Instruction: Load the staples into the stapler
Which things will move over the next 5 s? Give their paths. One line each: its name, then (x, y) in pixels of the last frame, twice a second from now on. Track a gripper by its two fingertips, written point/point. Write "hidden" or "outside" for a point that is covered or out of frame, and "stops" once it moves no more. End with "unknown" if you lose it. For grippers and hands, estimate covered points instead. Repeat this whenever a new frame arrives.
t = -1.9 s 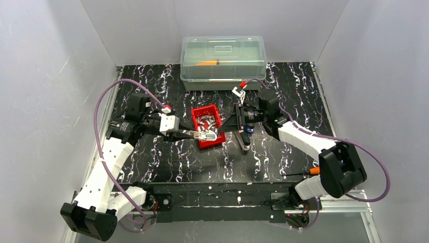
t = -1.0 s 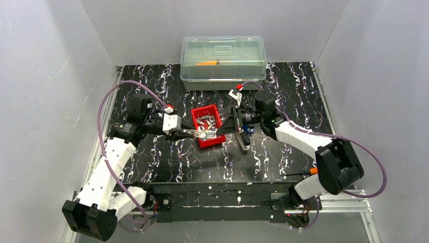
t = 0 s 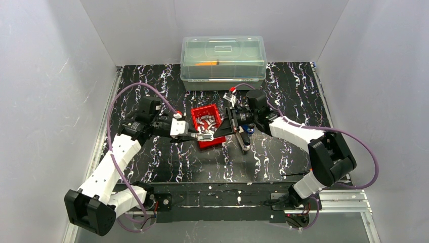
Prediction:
small white stapler: (203, 137) (201, 139) (200, 143) (199, 147) (191, 154) (185, 158) stops
left gripper: (200, 140)/(201, 134) (201, 142)/(202, 136) (202, 145)/(204, 139) (199, 150)/(202, 144) (192, 157)/(195, 151) (186, 162)/(190, 155) (184, 161)/(188, 154) (183, 162)/(188, 153) (184, 160)/(190, 149) (188, 152)/(190, 140) (187, 147)/(192, 135)
right gripper: (213, 134)/(214, 137) (210, 136)/(211, 138) (207, 137)/(208, 140) (206, 139)/(207, 142) (208, 142)/(210, 144) (210, 141)/(212, 143) (213, 138)/(215, 140) (215, 136)/(217, 139) (222, 132)/(227, 134) (239, 137)/(247, 140) (241, 142)/(249, 144)

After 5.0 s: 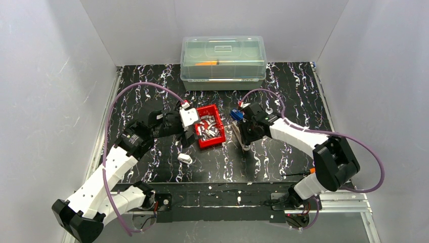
grey metal stapler: (241, 136) (241, 143) (237, 150) (227, 152) (222, 147) (217, 142) (212, 137) (212, 135) (213, 134) (218, 143) (223, 151)
left gripper: (187, 146)/(192, 135) (193, 144)/(207, 135) (201, 145)/(219, 140) (208, 149)/(224, 147) (209, 147)/(223, 143) (208, 143)/(222, 138) (207, 140)/(221, 132) (208, 138)/(222, 129) (208, 136)/(223, 127) (205, 144)/(216, 136) (201, 153)/(208, 145)
right gripper: (241, 142)/(249, 144) (242, 144)/(251, 147) (239, 146)/(248, 150) (231, 146)/(240, 151) (229, 141)/(238, 146) (231, 133)/(241, 139) (233, 126)/(243, 132) (226, 128)/(230, 132) (226, 130)/(228, 132) (233, 139)/(235, 142) (239, 148)/(241, 151)

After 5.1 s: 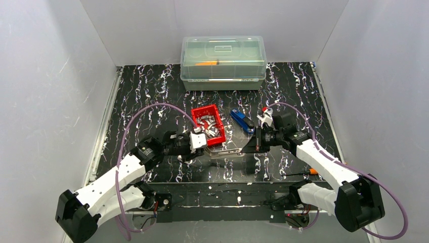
grey metal stapler: (225, 153) (223, 156) (220, 156) (215, 156) stops
blue stapler: (243, 121) (243, 121) (243, 121) (243, 121) (243, 121) (243, 121) (243, 121) (243, 121) (245, 128) (244, 134) (238, 131)
left gripper: (200, 155)/(206, 148) (197, 157)/(203, 150) (191, 154)/(198, 147) (183, 149)/(191, 142) (180, 145)/(191, 137) (183, 150)/(195, 137) (184, 146)/(199, 135) (187, 141)/(204, 133) (194, 137)/(212, 131) (209, 135)/(227, 135) (222, 135)/(234, 136)
right gripper: (241, 150)/(243, 153) (242, 155)/(244, 157) (243, 155)/(245, 158) (245, 156)/(248, 159) (248, 159)/(257, 165) (247, 129)/(254, 133) (245, 128)/(254, 130) (245, 125)/(253, 128) (246, 124)/(254, 130) (244, 125)/(252, 132) (239, 121)/(248, 128)

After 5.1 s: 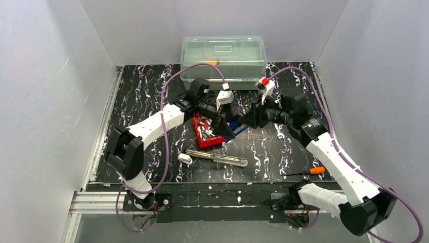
blue stapler: (236, 130) (233, 132) (229, 129) (226, 126) (223, 123) (226, 126) (227, 125) (231, 125) (240, 125) (246, 124) (251, 123)
left gripper: (225, 135)/(235, 136) (225, 132)/(234, 133) (223, 130)/(232, 128) (221, 128)/(230, 124) (220, 126)/(229, 120) (223, 127)/(233, 121) (224, 126)/(234, 120) (226, 124)/(237, 117) (232, 122)/(243, 114) (236, 119)/(246, 111) (230, 113)/(237, 106)
right gripper: (238, 120)/(247, 127) (235, 123)/(248, 129) (236, 122)/(248, 128) (236, 120)/(248, 126) (237, 119)/(248, 124) (235, 119)/(246, 124) (237, 121)/(241, 124) (245, 123)/(248, 126) (257, 126)/(259, 128) (265, 128)/(267, 131) (269, 133)/(271, 135)

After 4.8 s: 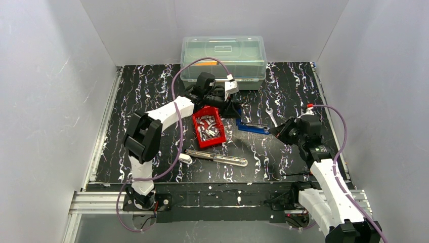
blue stapler: (248, 123) (258, 122) (269, 136) (268, 136) (264, 134) (260, 131) (253, 130) (242, 121) (235, 117) (233, 116) (236, 119)
left gripper: (233, 117)/(241, 109) (221, 105)/(228, 101) (218, 99)/(230, 98) (233, 116)/(239, 106) (227, 121)/(232, 107) (217, 123)/(221, 108) (218, 134)/(226, 120) (225, 133)/(234, 119) (232, 128)/(237, 118) stops
right gripper: (269, 130)/(271, 132) (270, 140)/(273, 143) (270, 151)/(273, 154) (267, 139)/(272, 144) (264, 137)/(270, 141) (262, 136)/(267, 139) (256, 132)/(260, 136) (246, 125)/(249, 128) (239, 120)/(241, 122) (239, 119)/(241, 122) (243, 119)/(246, 122)

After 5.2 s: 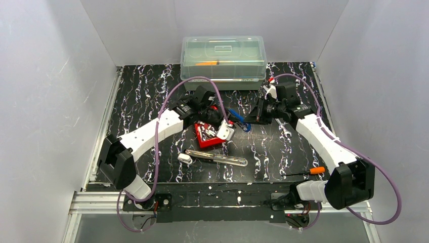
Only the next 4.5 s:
blue stapler: (237, 119) (243, 131) (242, 118) (239, 119) (243, 120) (246, 123) (247, 125) (246, 126) (234, 134) (221, 142)
left gripper: (231, 126)/(236, 119) (240, 132)/(247, 126) (243, 120)/(249, 114) (243, 121)/(249, 115) (246, 122)/(253, 117) (247, 124)/(255, 119) (248, 126)/(255, 121) (248, 127)/(255, 121) (235, 135)/(243, 129) (221, 143)/(229, 136)
right gripper: (245, 119)/(247, 122) (251, 129)/(254, 132) (260, 146)/(264, 148) (259, 137)/(266, 142) (255, 120)/(264, 125) (256, 127)/(263, 132) (257, 132)/(261, 135) (258, 133)/(260, 135) (254, 128)/(257, 131) (248, 123)/(251, 126)

